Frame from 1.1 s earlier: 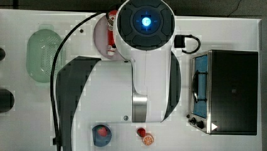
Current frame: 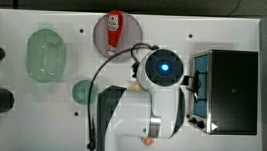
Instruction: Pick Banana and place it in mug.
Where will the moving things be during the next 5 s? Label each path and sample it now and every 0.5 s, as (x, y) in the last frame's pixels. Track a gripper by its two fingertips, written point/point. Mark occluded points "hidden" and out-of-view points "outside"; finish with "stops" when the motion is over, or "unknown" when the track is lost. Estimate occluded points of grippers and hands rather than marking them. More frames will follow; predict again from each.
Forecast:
peeled yellow toy banana: (138, 89) (138, 89) hidden hidden hidden hidden hidden (106, 93) (95, 96) (85, 97) (88, 95)
gripper: (155, 92)/(139, 73) (150, 100)/(138, 85) (144, 98)/(132, 85) (143, 97)/(134, 87) (140, 90)/(136, 85) (146, 97)/(141, 91) (156, 88)/(149, 79) (117, 94)/(111, 86) (79, 103)/(73, 95) (76, 103)/(72, 97) (81, 102)/(76, 94)

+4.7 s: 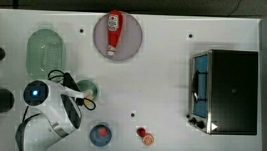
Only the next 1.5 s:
gripper: (75, 103)/(71, 95) (81, 103)/(73, 89) (77, 97)/(68, 79) (101, 101)/(91, 81)

